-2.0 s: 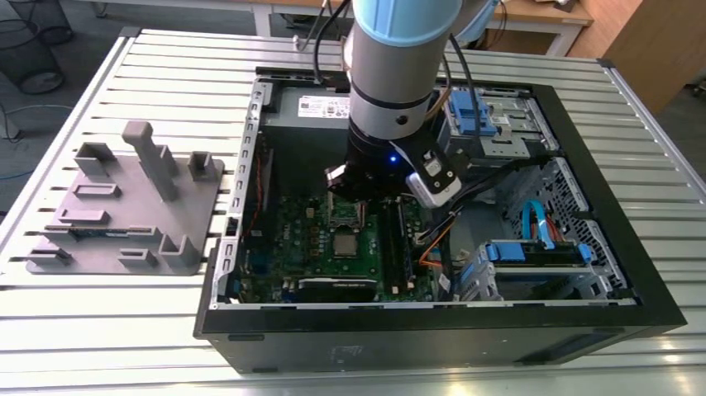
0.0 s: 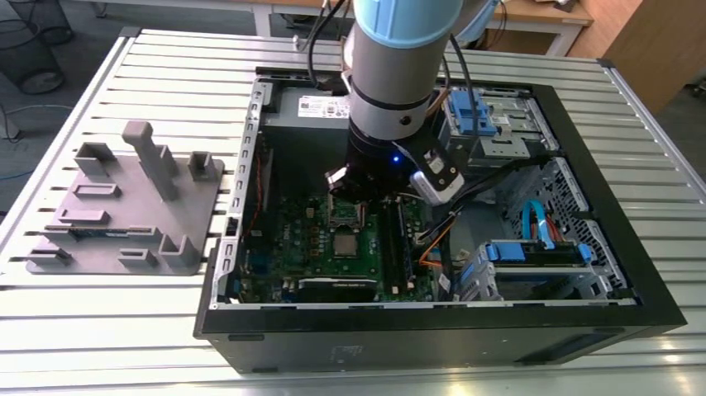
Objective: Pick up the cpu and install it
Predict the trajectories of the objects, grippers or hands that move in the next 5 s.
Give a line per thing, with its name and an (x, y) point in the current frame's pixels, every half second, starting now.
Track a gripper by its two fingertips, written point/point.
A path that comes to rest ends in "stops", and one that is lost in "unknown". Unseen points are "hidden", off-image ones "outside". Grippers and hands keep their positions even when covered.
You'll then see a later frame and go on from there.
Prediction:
gripper: (374, 213)/(373, 213) (373, 213)/(373, 213) (373, 213)/(373, 213) (373, 213)/(373, 213) (373, 212)/(373, 212) (375, 210)/(374, 210) (377, 208)/(377, 208) (379, 206)/(379, 206) (381, 203)/(381, 203) stops

